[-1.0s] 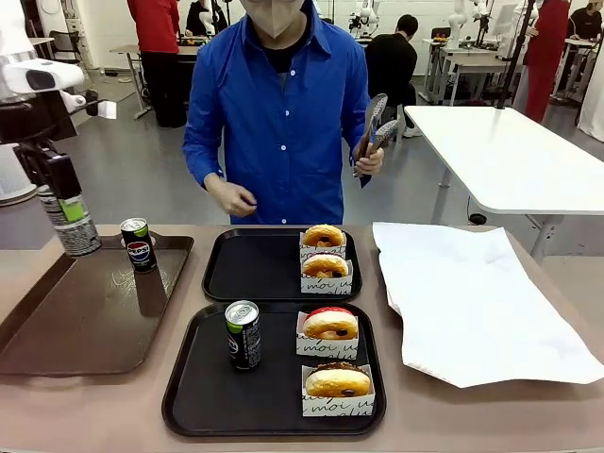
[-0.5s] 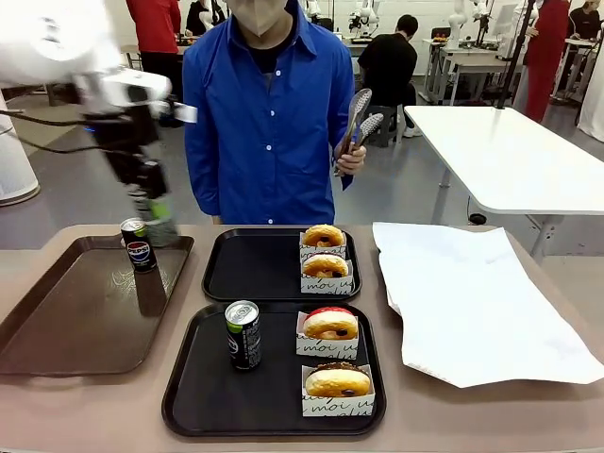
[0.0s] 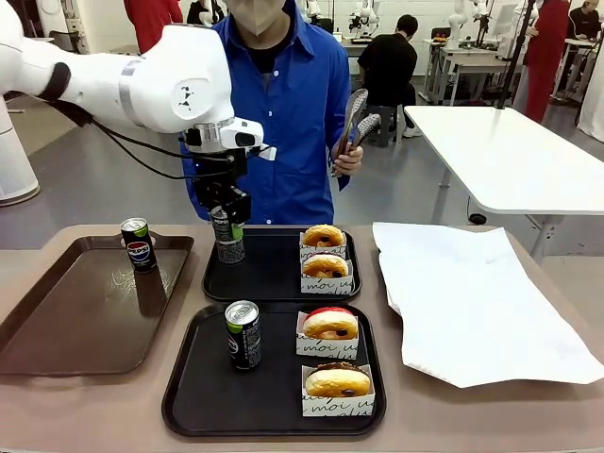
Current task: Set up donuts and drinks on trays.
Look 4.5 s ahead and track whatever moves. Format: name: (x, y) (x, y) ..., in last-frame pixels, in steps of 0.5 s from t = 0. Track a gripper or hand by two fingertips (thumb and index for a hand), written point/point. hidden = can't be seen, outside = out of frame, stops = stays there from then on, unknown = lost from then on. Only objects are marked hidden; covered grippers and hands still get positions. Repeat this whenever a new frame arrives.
black and green Pepsi can: (227, 235) (231, 242) (235, 251) stops
metal tongs: (354, 130) (354, 138) (369, 147) (373, 151) (371, 151) stops
hand on the right: (336, 151)/(349, 153) (338, 159)/(350, 161) (350, 165)/(362, 169) stops
robot's left gripper: (237, 237)/(220, 228) (241, 244)/(224, 236) (244, 253)/(227, 245) (245, 255)/(225, 244) (247, 254)/(222, 241) (241, 236)/(211, 221) (219, 246)/(185, 231) (193, 264)/(158, 249) (177, 252)/(141, 242) (66, 178)/(47, 203)

